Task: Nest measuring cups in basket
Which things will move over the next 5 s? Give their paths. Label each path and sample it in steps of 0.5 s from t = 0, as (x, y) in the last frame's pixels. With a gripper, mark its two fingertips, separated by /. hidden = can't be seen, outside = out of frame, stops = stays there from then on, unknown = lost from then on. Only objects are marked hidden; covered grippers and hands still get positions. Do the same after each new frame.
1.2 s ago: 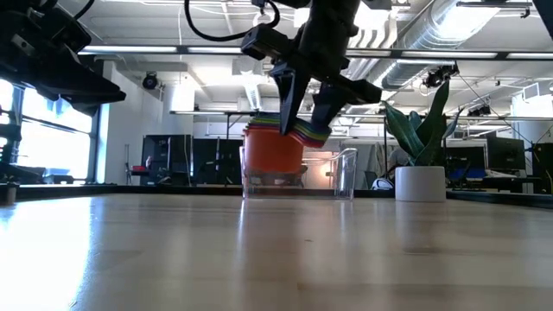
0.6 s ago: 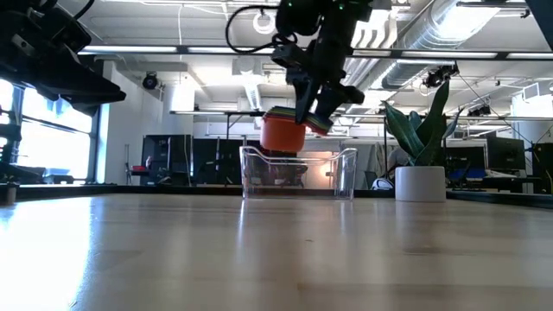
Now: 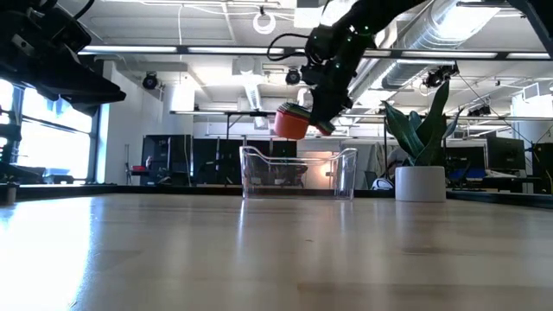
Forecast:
stack of colorful measuring cups: (298, 121) (297, 150) (297, 169) (299, 175) (300, 178) stops
robot's right gripper: (310, 125)/(314, 128) (313, 152)/(316, 154) (314, 174)/(316, 175) (316, 175)/(319, 176) (316, 175)/(320, 176) (307, 157)/(312, 160) (283, 97)/(290, 105) (312, 71)/(318, 84) (382, 75)/(382, 89) (417, 80)/(412, 94) (423, 107)/(417, 120)

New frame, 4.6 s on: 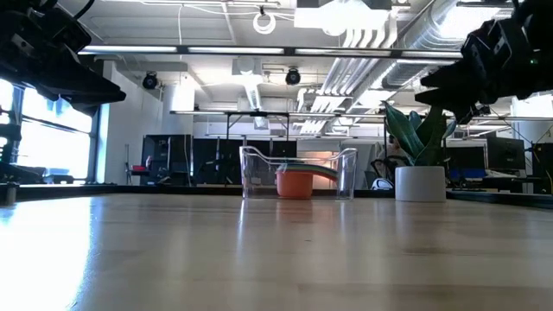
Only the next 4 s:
robot's right gripper: (419, 84)/(414, 98) (423, 111)/(417, 123) (423, 116)/(418, 127) stops

